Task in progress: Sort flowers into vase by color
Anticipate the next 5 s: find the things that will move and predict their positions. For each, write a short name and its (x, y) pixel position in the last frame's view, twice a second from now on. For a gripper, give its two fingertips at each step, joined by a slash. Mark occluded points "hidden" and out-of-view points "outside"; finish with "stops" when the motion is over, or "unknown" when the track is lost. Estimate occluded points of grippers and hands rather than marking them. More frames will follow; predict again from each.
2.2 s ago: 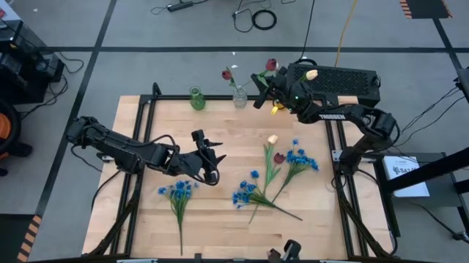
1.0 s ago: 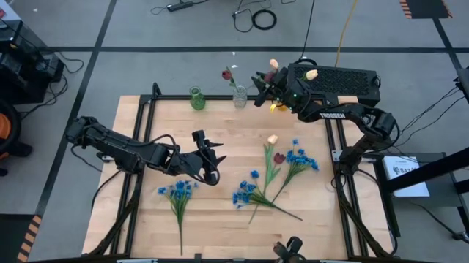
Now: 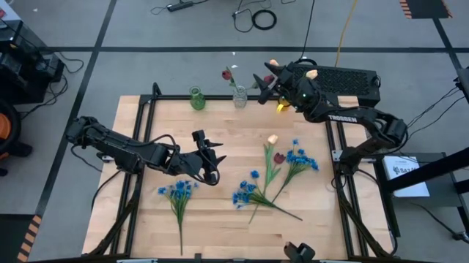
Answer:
dark red tulip: (254, 86) (254, 86) (254, 86) (254, 86) (254, 86) (253, 85) (252, 83) (250, 82) stops
robot's right gripper: (254, 74)/(264, 64) (257, 70)/(267, 59) (274, 91)/(283, 79) (270, 100)/(277, 92) (257, 89)/(264, 83) (260, 84)/(263, 82) (257, 77)/(258, 77) (253, 79)/(254, 79) (250, 83)/(251, 82) (252, 88)/(257, 83) (269, 118)/(274, 111)

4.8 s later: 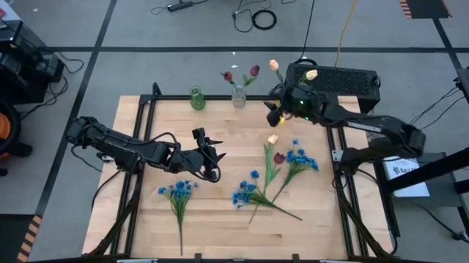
robot's left gripper: (223, 141)/(225, 153) (223, 142)/(226, 154) (226, 157)/(229, 168) (218, 169)/(220, 181) (219, 169)/(220, 180) (218, 169)/(220, 180) (219, 169)/(220, 180) (219, 166)/(220, 177) (219, 162)/(221, 174) (219, 162)/(221, 173) (219, 158)/(222, 169)
robot's right gripper: (263, 102)/(268, 95) (273, 143)/(276, 137) (278, 171)/(281, 166) (275, 201)/(277, 191) (269, 184)/(276, 175) (266, 175)/(274, 167) (260, 161)/(269, 154) (265, 172)/(272, 163) (267, 193)/(268, 181) (265, 203)/(266, 191) (260, 207)/(260, 193)

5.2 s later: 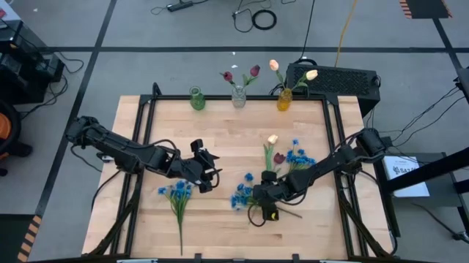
blue flower bunch: (255, 197) (256, 197) (256, 196) (251, 195) (244, 198) (237, 206) (242, 187) (242, 177) stops
robot's left gripper: (219, 158)/(222, 169) (219, 158)/(222, 169) (219, 158)/(222, 169) (219, 158)/(221, 169) (219, 159)/(221, 170) (209, 163)/(211, 175) (224, 171)/(226, 184) (242, 168)/(246, 192) (253, 168)/(257, 188) (254, 170)/(256, 182) (255, 172)/(256, 180)
robot's right gripper: (259, 205)/(259, 194) (260, 202)/(261, 196) (261, 203)/(261, 194) (258, 198)/(258, 194) (251, 200)/(251, 199) (247, 205)/(247, 205) (249, 185)/(249, 184) (245, 179)/(245, 179) stops

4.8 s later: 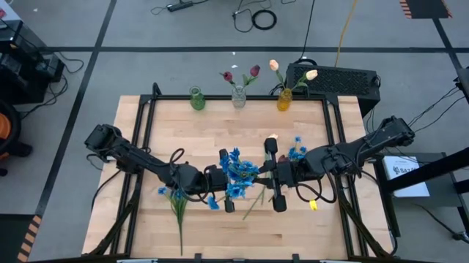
blue flower bunch: (239, 176) (239, 176) (238, 175) (237, 170) (208, 133) (184, 75) (173, 56) (180, 57) (184, 59) (185, 62) (187, 66)
robot's left gripper: (255, 172)/(256, 180) (255, 171)/(256, 180) (256, 176)/(256, 177) (252, 175)/(252, 175) (230, 146)/(230, 146) (197, 81)/(197, 81) (187, 71)/(188, 71) (191, 75)/(191, 75) (191, 75)/(191, 75) (192, 79)/(193, 79) (191, 81)/(193, 82)
robot's right gripper: (242, 178)/(242, 177) (242, 178)/(242, 177) (242, 178)/(242, 176) (251, 180)/(251, 162) (272, 186)/(271, 167) (267, 189)/(267, 174) (264, 180)/(263, 167) (258, 176)/(259, 164) stops

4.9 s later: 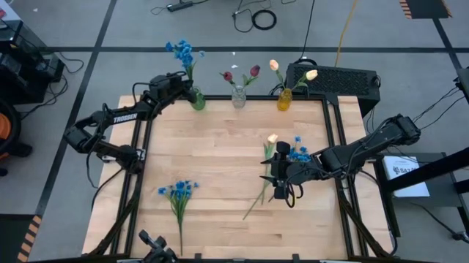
blue flower bunch: (187, 64) (190, 74) stops
robot's left gripper: (191, 81)/(193, 81) (190, 81)/(194, 83) (182, 80)/(187, 83) (187, 97)/(190, 102) (198, 124)/(199, 130) (200, 134)/(201, 140) (206, 137)/(207, 143) stops
robot's right gripper: (260, 176)/(261, 164) (260, 176)/(261, 164) (261, 176)/(262, 165) (262, 172)/(264, 160) (273, 154)/(278, 144) (278, 158)/(284, 149) (266, 167)/(273, 161) (262, 173)/(271, 169) (259, 174)/(267, 170) (261, 172)/(269, 168) (265, 167)/(267, 166)

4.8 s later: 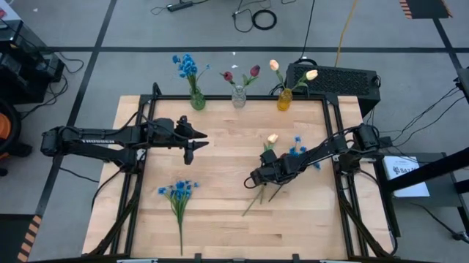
cream tulip: (267, 163) (264, 160) (257, 152) (274, 106) (284, 70) (305, 67) (296, 66) (298, 62) (299, 57) (294, 59) (292, 60)
robot's right gripper: (264, 168)/(267, 167) (266, 165)/(266, 165) (257, 158)/(257, 158) (275, 116)/(275, 116) (284, 82)/(284, 82) (297, 75)/(297, 75) (293, 71)/(293, 71) (295, 68)/(295, 68) (293, 63)/(293, 63) (292, 65)/(292, 65) (291, 66)/(291, 66)

